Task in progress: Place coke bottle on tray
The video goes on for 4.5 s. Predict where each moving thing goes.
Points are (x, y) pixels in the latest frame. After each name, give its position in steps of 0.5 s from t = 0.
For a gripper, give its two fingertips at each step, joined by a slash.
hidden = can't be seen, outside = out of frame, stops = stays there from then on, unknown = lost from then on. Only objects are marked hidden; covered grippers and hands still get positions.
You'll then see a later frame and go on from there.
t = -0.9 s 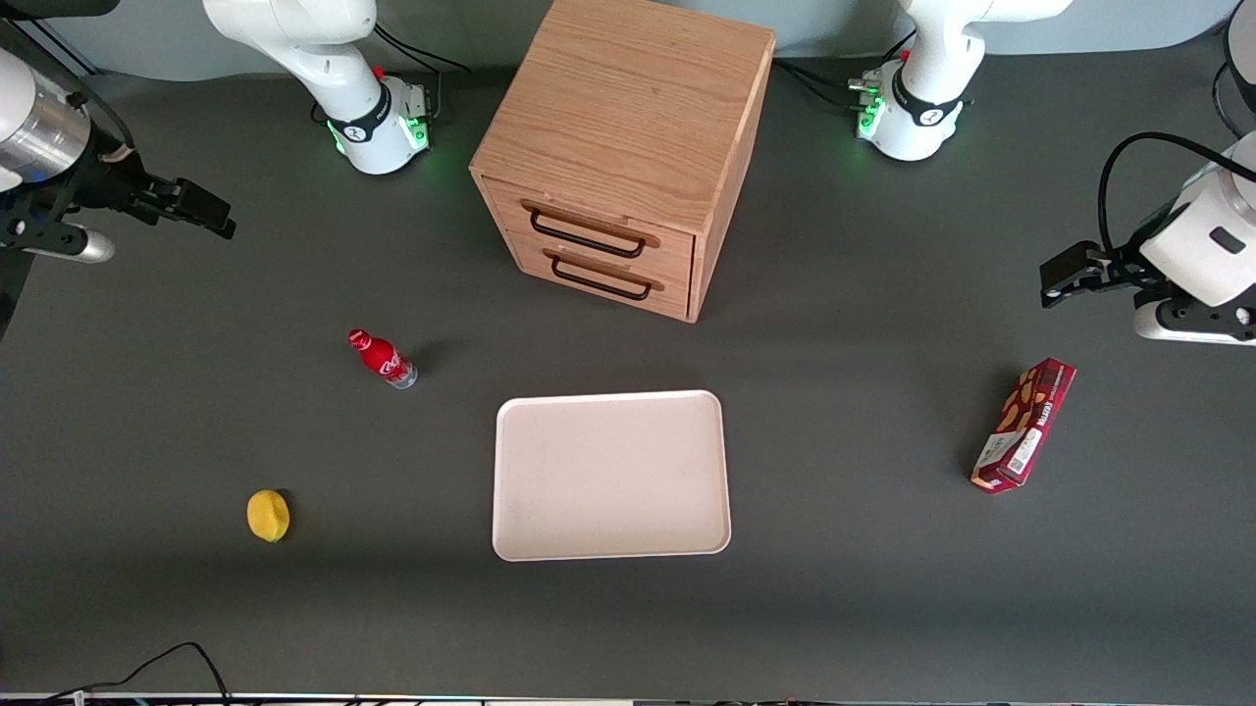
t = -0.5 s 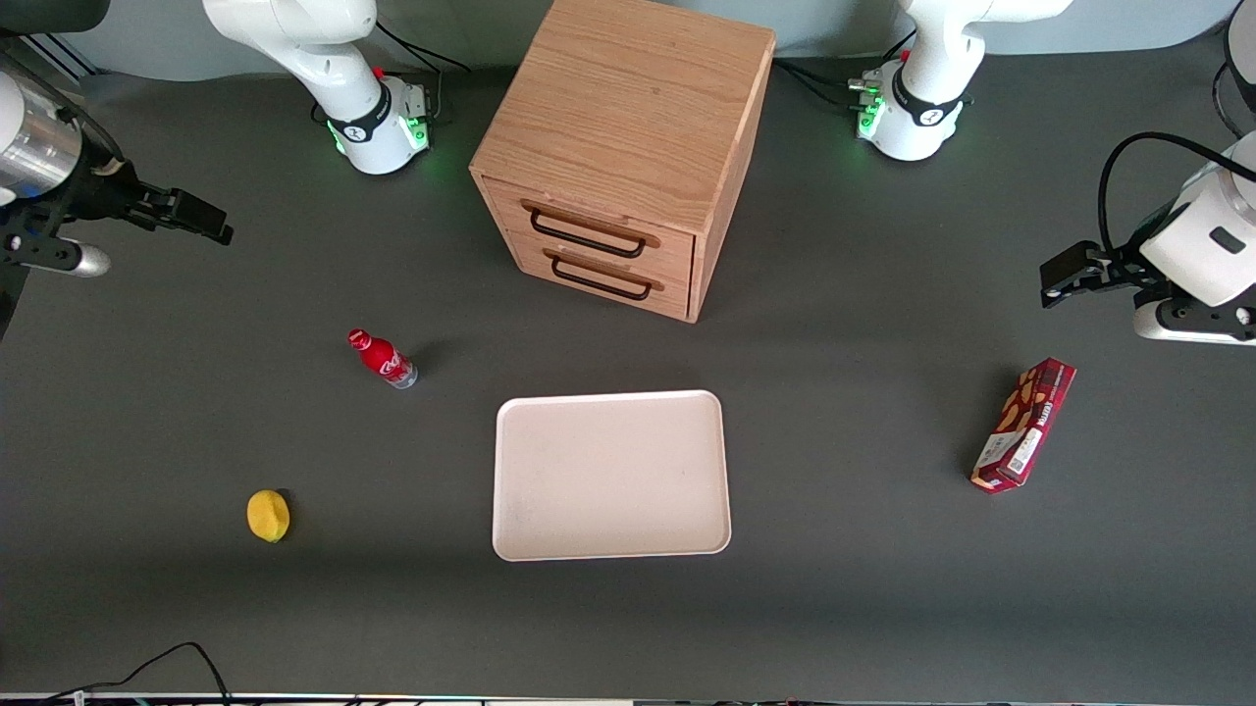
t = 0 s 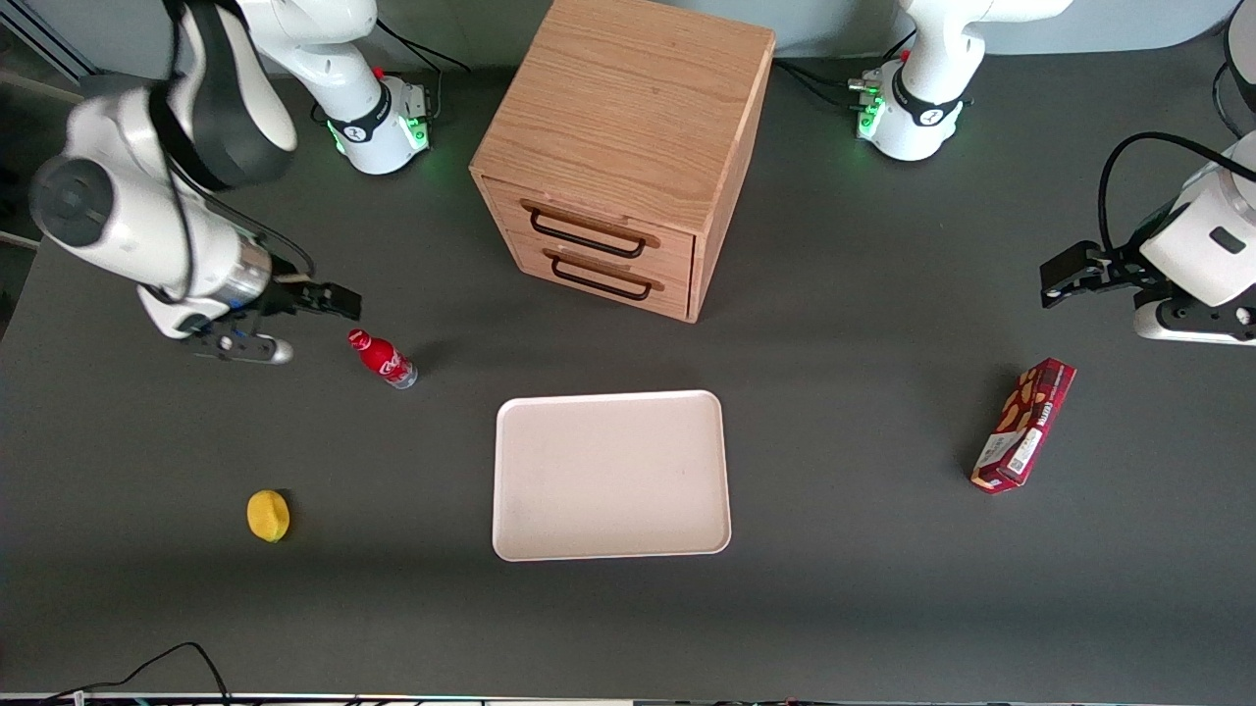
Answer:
red coke bottle: (385, 361) (384, 361) (353, 353) (322, 346) (356, 397) (489, 492) (510, 500) stops
gripper: (299, 309)/(357, 315) (349, 343)/(393, 348) (360, 343)/(378, 345) (290, 321)/(312, 323) (322, 376)/(345, 382) (462, 473)/(479, 485) (491, 483)/(508, 495) (421, 457)/(475, 488) (157, 279)/(236, 290) (157, 227)/(227, 236)

